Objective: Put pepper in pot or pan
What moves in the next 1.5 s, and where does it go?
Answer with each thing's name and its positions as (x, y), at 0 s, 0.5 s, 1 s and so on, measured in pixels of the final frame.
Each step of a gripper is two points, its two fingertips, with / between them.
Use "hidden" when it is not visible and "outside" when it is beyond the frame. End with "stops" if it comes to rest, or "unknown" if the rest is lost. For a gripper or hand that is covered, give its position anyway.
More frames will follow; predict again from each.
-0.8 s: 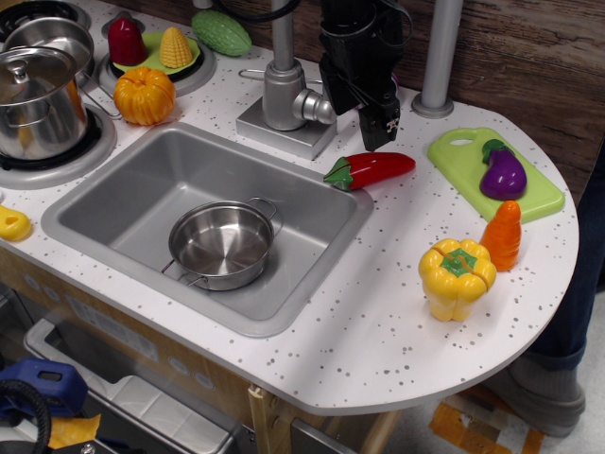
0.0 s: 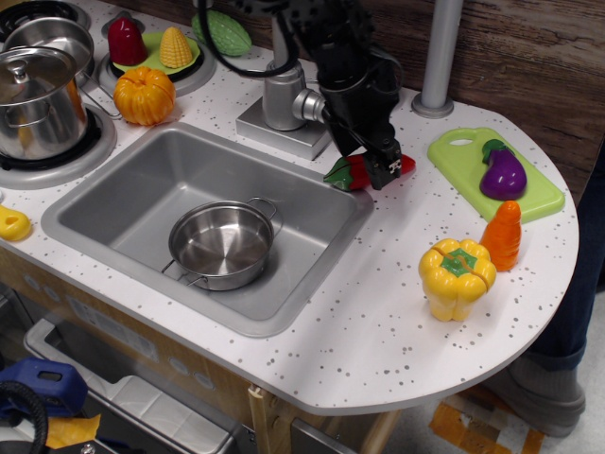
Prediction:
red chili pepper: (370, 170) (365, 172) (328, 166) (274, 160)
black robot gripper: (378, 187)/(345, 155) (371, 194)/(349, 171) (331, 187)/(312, 165) (278, 184)/(260, 158)

